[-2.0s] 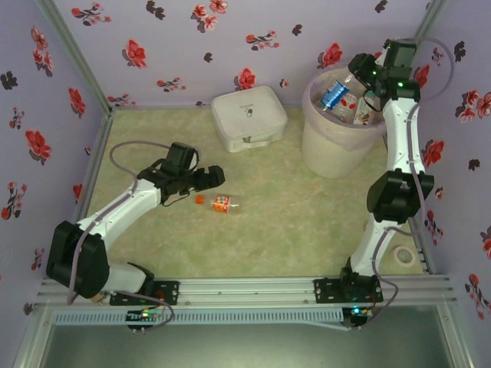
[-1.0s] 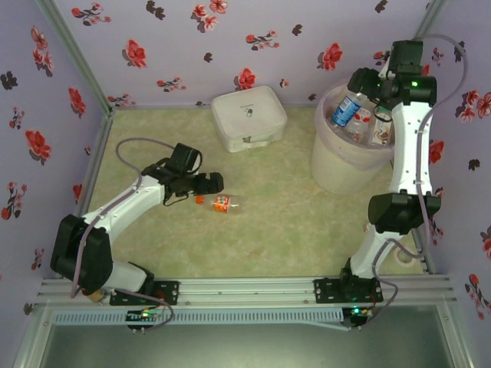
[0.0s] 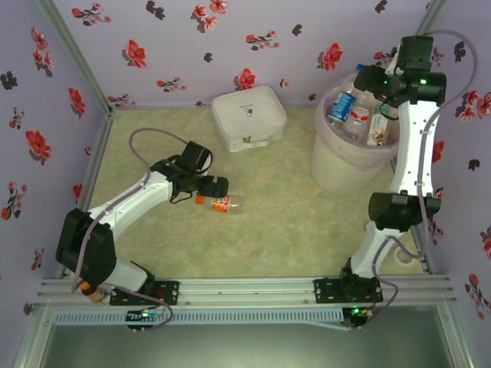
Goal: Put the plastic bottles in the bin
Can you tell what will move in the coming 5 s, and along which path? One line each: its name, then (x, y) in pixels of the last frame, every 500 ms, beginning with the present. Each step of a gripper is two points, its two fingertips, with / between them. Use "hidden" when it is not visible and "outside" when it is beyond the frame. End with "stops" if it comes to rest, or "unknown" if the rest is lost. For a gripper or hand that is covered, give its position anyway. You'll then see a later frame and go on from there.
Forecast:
orange-capped clear bottle: (220, 203) (220, 203) (220, 203) (220, 203) (220, 203) (220, 203) (220, 202) (218, 201) (216, 201) (206, 165) (220, 156)
robot's left gripper: (196, 185)/(223, 189) (199, 188)/(225, 193) (201, 190)/(226, 196) (201, 189)/(226, 196) (201, 190)/(226, 197) (204, 187)/(228, 200) (213, 197)/(229, 217) (217, 202)/(227, 217) (214, 202)/(222, 212) (205, 164)/(217, 166) (225, 158)/(231, 156)
robot's right gripper: (361, 82)/(382, 93) (345, 100)/(355, 104) (341, 99)/(351, 104) (354, 93)/(361, 98) (348, 107)/(355, 112) (352, 94)/(374, 107) (369, 98)/(393, 112) (366, 111)/(390, 125) (360, 109)/(381, 123) (311, 116)/(325, 119) (239, 140)/(251, 140)

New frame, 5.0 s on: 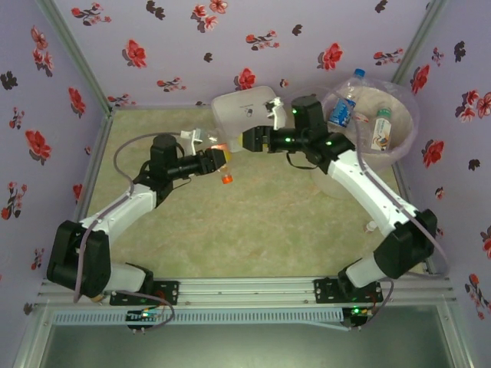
orange-capped clear bottle: (220, 156) (241, 145) (262, 134) (303, 111) (380, 102) (378, 109) (373, 109) (373, 107) (374, 106) (383, 110) (391, 113)
green-capped bottle: (381, 130) (381, 130) (381, 130) (381, 130) (381, 130) (378, 134) (376, 135) (373, 134) (373, 135) (380, 139) (387, 143)
robot's left gripper: (225, 158)/(230, 156) (238, 160)/(243, 161) (239, 158)/(247, 160) (230, 154)/(241, 155) (227, 162)/(240, 160) (225, 165)/(239, 162) (225, 167)/(239, 164) (220, 168)/(237, 165) (219, 168)/(236, 166) (217, 169)/(235, 166) (214, 169)/(232, 166)
robot's right gripper: (240, 140)/(251, 140) (227, 143)/(238, 143) (226, 140)/(234, 140) (298, 93)/(310, 95) (396, 70)/(414, 75) (373, 92)/(388, 98) (361, 101)/(382, 111) (364, 83)/(390, 93) (342, 71)/(355, 76) (367, 85)/(379, 92) (387, 83)/(415, 100)

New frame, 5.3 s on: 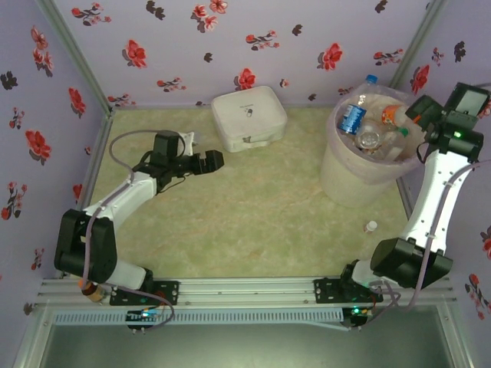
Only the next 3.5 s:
orange-capped clear bottle: (397, 116) (376, 109) (322, 86) (277, 87) (267, 89) stops
white bin with liner: (370, 144) (357, 140) (306, 120) (265, 122) (257, 123) stops
blue-label water bottle: (355, 113) (337, 109) (286, 89) (241, 96) (231, 97) stops
red-label clear bottle: (369, 136) (356, 130) (305, 103) (263, 105) (254, 107) stops
green-capped bottle: (391, 146) (381, 140) (322, 114) (279, 115) (270, 116) stops
white carrying case: (249, 118) (249, 118) (242, 117) (208, 115) (202, 115) stops
robot's left gripper: (205, 163)/(224, 159) (201, 166)/(220, 161) (170, 171)/(190, 161) (157, 175)/(178, 164) (131, 182)/(157, 172) (127, 178)/(154, 171) (128, 172)/(155, 167) (128, 174)/(155, 169)
robot's right gripper: (420, 109)/(447, 132) (384, 114)/(403, 133) (333, 91)/(349, 107) (285, 99)/(303, 112) (347, 122)/(372, 135) (340, 163)/(365, 171) (333, 174)/(358, 180) (335, 169)/(361, 176)

